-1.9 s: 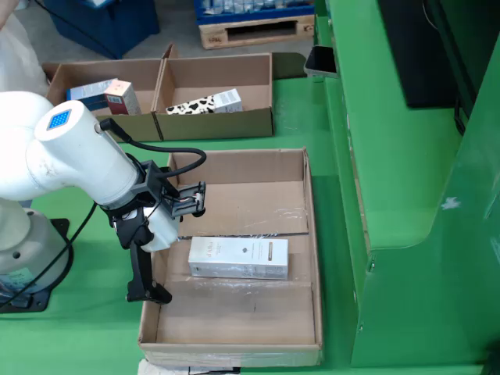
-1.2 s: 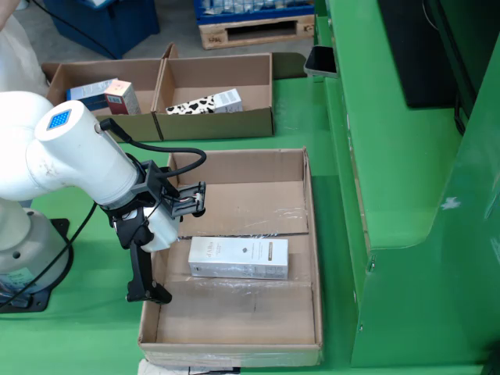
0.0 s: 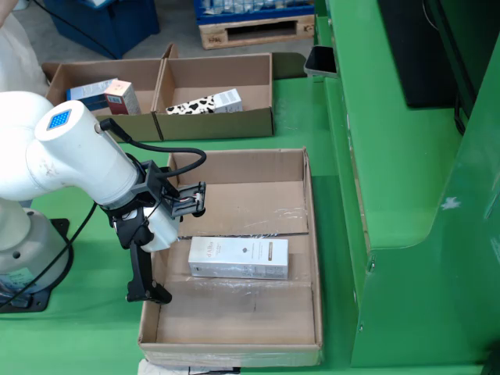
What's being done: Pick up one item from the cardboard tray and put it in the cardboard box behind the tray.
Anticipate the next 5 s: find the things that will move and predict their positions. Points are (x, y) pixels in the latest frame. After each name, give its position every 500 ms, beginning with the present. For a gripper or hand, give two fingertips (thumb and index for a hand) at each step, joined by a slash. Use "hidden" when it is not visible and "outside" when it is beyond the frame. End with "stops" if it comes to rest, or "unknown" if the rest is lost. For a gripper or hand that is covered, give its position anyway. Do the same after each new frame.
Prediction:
robot's right gripper: (180, 218)/(172, 289) (180, 218)/(172, 289) (180, 218)/(172, 289) (182, 218)/(174, 289) (184, 217)/(176, 288) (187, 215)/(180, 287) (191, 214)/(184, 285) (197, 212)/(191, 283) (204, 213)/(199, 284) (211, 210)/(207, 280) (218, 209)/(214, 279)

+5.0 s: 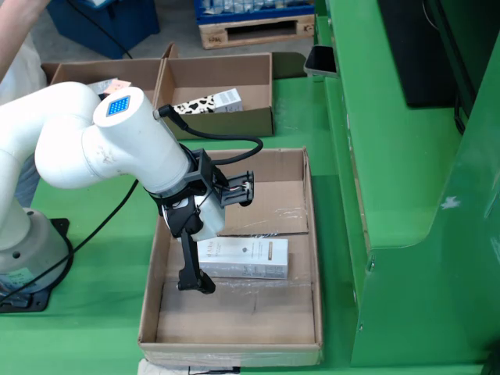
robot's right gripper: (218, 209)/(214, 279) (221, 208)/(218, 278) (224, 209)/(222, 279) (223, 222)/(220, 291) (232, 208)/(230, 279) (232, 208)/(230, 279) (232, 208)/(230, 279) (230, 203)/(227, 272) (227, 197)/(225, 264) (226, 191)/(226, 256) (225, 185)/(225, 248)

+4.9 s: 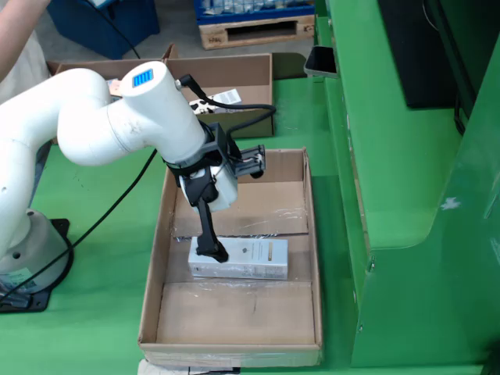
robot's right gripper: (226, 187)/(226, 250) (222, 182)/(223, 244) (221, 180)/(223, 241) (221, 179)/(223, 241) (222, 179)/(224, 241) (222, 184)/(226, 246) (223, 186)/(227, 248) (226, 189)/(230, 251) (226, 194)/(230, 255) (224, 199)/(229, 260) (225, 198)/(230, 259)

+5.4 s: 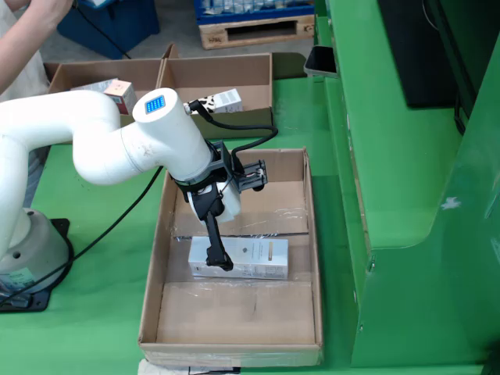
robot's right gripper: (225, 198)/(230, 259) (227, 198)/(231, 259) (229, 201)/(233, 262) (231, 205)/(235, 265) (232, 206)/(236, 266) (232, 208)/(237, 267) (233, 208)/(238, 267) (234, 208)/(239, 267) (234, 211)/(239, 270) (235, 215)/(239, 274) (236, 216)/(240, 275)

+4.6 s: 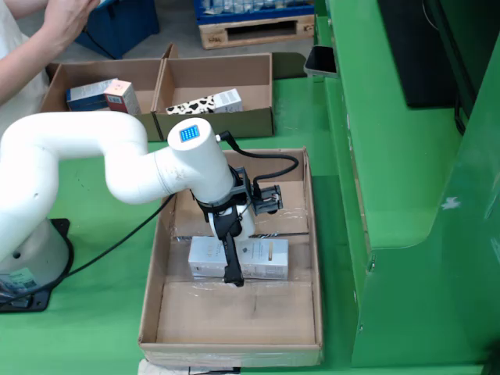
human hand: (82, 1)/(95, 0) (84, 1)/(97, 0) (85, 1)/(98, 0) (86, 2)/(99, 0) (87, 2)/(100, 1) (87, 2)/(100, 1) (82, 2)/(95, 0) (73, 2)/(85, 1) (56, 4)/(69, 3) (35, 7)/(49, 6) (37, 5)/(51, 3)
robot's right gripper: (235, 215)/(240, 274) (236, 217)/(240, 275) (237, 218)/(241, 276) (237, 222)/(241, 280) (238, 223)/(242, 281) (238, 226)/(242, 284) (238, 227)/(242, 285) (238, 227)/(241, 285) (239, 233)/(243, 283) (242, 243)/(244, 275) (244, 249)/(245, 272)

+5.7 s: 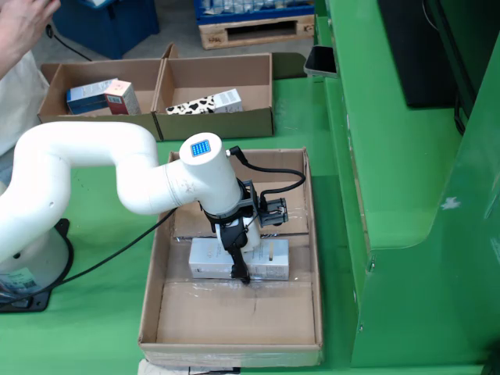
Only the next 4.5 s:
white cosmetics carton: (239, 259) (239, 259) (239, 259) (239, 259) (234, 258) (228, 250) (225, 244) stops
robot's right gripper: (244, 249)/(245, 272) (244, 250)/(245, 273) (244, 250)/(245, 273) (244, 250)/(245, 273) (241, 248)/(243, 271) (234, 241)/(234, 265) (232, 234)/(232, 258) (232, 230)/(233, 254) (234, 227)/(235, 250) (233, 231)/(234, 254)

